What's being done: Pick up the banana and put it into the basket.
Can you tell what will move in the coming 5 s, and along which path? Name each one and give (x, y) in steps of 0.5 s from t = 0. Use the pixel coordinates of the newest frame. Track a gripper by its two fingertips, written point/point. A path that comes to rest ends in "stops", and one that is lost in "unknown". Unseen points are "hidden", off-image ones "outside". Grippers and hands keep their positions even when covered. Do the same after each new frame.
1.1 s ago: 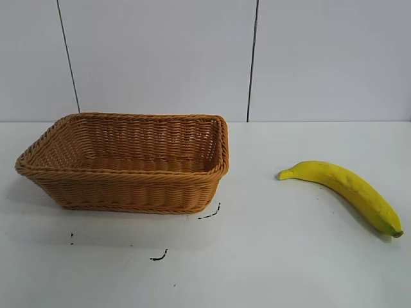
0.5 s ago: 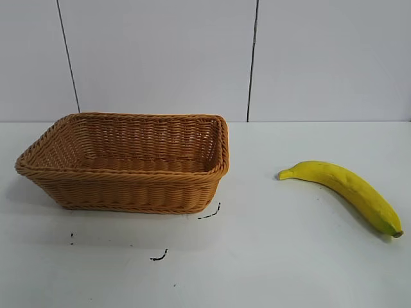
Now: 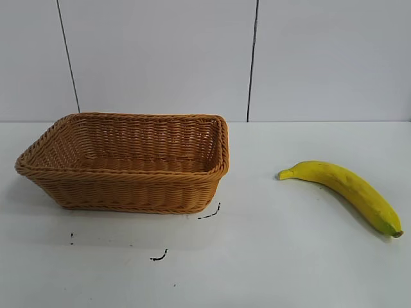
yellow banana: (347, 186) (347, 186) (347, 186) (347, 186) (347, 186) (347, 186) (348, 177) (349, 164) (352, 90) (305, 52) (227, 73)
black robot gripper: outside outside outside (356, 119)/(406, 105) (338, 162)/(385, 147) (331, 193)/(376, 178) (338, 187)/(374, 174) (346, 174)/(370, 164) (349, 101)/(374, 92) (303, 63)/(326, 54) (229, 85)/(238, 77)

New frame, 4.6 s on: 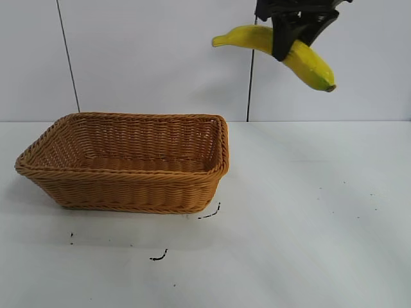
yellow banana: (280, 49) (207, 83) (139, 118) (134, 144) (141, 156) (146, 162) stops
black robot gripper: (279, 60)/(302, 51) (210, 94)/(213, 87) (146, 129)/(131, 123) (142, 156)/(128, 153) (125, 118)/(148, 104) (148, 81)/(197, 64) (246, 66)/(295, 61) (320, 70)/(371, 66) (348, 78)/(403, 75) outside outside

